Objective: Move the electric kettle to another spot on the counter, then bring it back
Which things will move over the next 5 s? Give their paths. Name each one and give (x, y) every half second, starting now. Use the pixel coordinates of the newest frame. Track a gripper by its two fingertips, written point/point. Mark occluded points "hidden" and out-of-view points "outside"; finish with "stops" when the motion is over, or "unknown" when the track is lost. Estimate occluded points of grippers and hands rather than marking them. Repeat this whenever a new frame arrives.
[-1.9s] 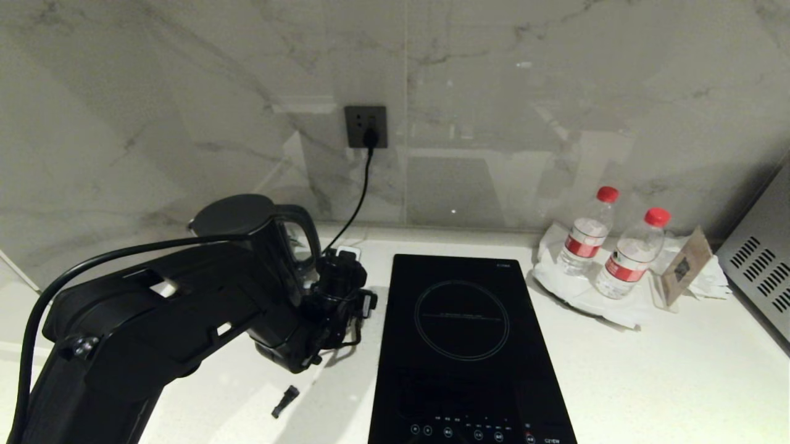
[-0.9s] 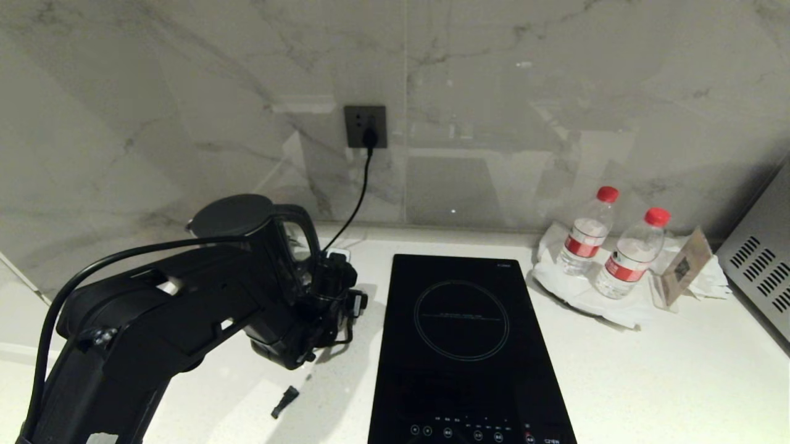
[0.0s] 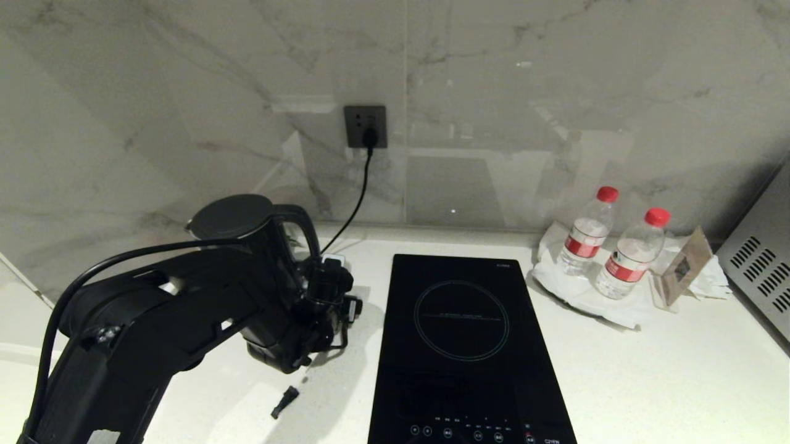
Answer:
robot's left gripper: (311, 288)/(358, 293) (312, 284)/(361, 288) (312, 276)/(359, 277) (306, 281)/(353, 283) (312, 283)/(360, 285) (317, 297)/(365, 300) (315, 293)/(361, 296) (310, 288)/(356, 289) (310, 287)/(356, 287) (309, 294)/(357, 296) (292, 289)/(344, 288)

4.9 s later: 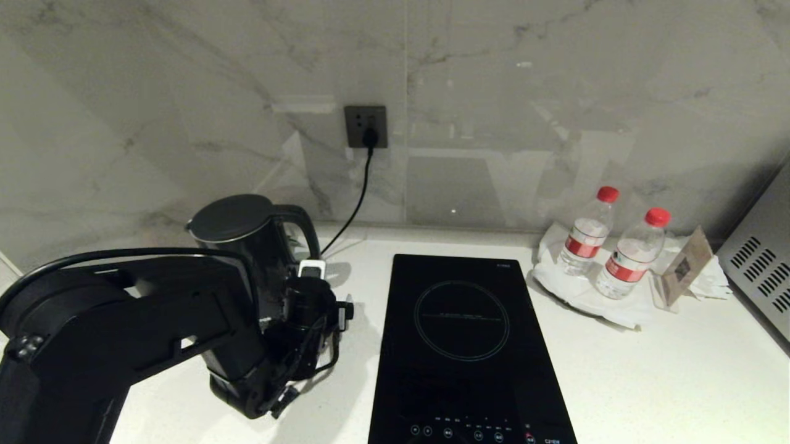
robot's left gripper: (298, 293)/(349, 294) (286, 264)/(341, 262) (292, 241)/(347, 237) (288, 225)/(341, 220) (289, 222)/(341, 216) (292, 224)/(344, 218) (295, 225)/(346, 219) (299, 223)/(340, 219) (313, 222)/(325, 221) (312, 221)/(323, 220) (303, 205)/(315, 204)

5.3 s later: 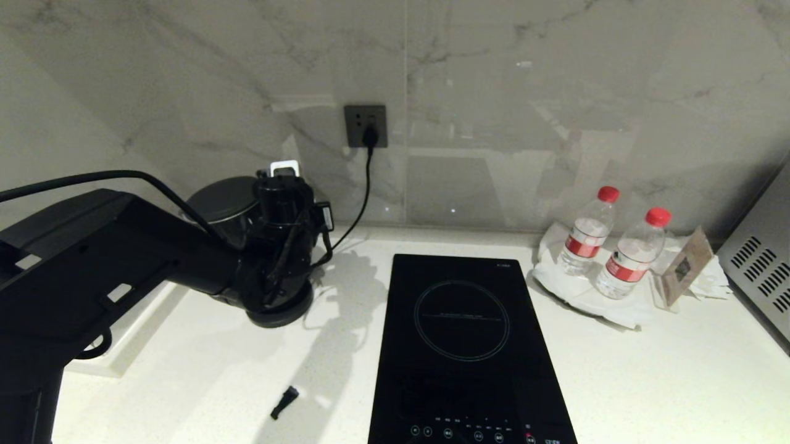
dark electric kettle: (251, 243) (228, 242) (200, 263) (181, 284) (176, 291) (170, 299) (159, 309) (150, 311) (118, 343) (90, 368) (81, 375)
robot's left gripper: (299, 199)/(311, 197) (290, 194)/(303, 193) (261, 211)/(276, 210) (251, 231)/(267, 229) (249, 232)/(265, 231) (248, 236)/(264, 235) (235, 245)/(252, 244) (232, 242)/(249, 241) (199, 261)/(217, 259) (167, 309)/(187, 307) (153, 310)/(173, 307)

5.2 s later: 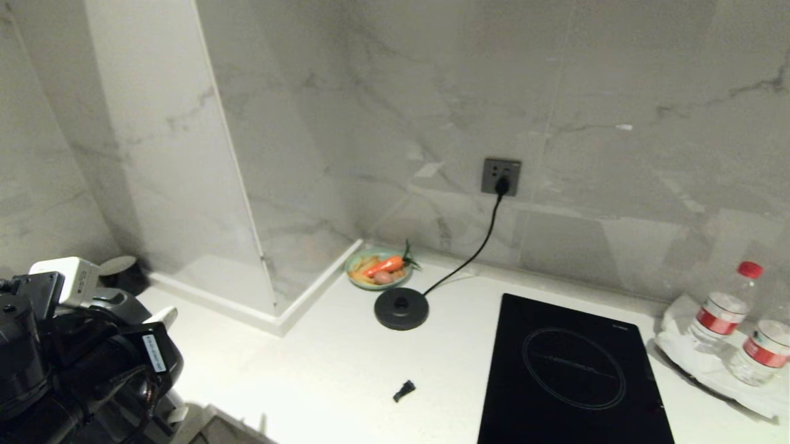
dark electric kettle: (77, 377) (77, 377) (78, 377) (85, 367) (92, 353) (92, 356) (82, 365) (77, 368) stops
robot's left gripper: (152, 309)/(172, 306) (152, 310)/(172, 307) (153, 311)/(173, 308) (146, 305)/(165, 301) (148, 288)/(165, 284) (146, 294)/(161, 290) (141, 308)/(156, 305) (137, 314)/(151, 310) (134, 318)/(150, 314) (120, 326)/(165, 315) (111, 337)/(169, 322)

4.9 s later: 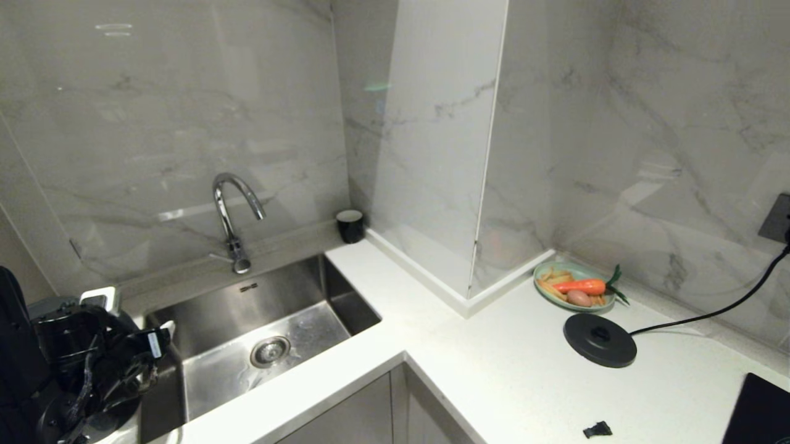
robot's left gripper: (114, 337)/(169, 323) (110, 356)/(172, 340) (110, 362)/(173, 344) (102, 356)/(168, 337) (97, 362)/(166, 342) (96, 366)/(167, 347) (103, 332)/(176, 320) (157, 313)/(177, 311) (161, 307)/(163, 307) (91, 298)/(94, 298) outside

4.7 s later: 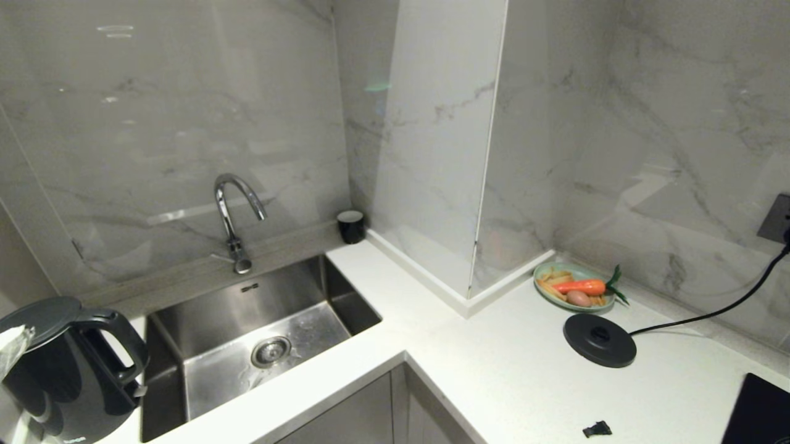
dark electric kettle: (72, 371) (72, 371) (72, 371) (53, 384) (5, 417) hidden hidden hidden hidden hidden hidden
robot's left gripper: (29, 327)/(32, 327) outside outside stops

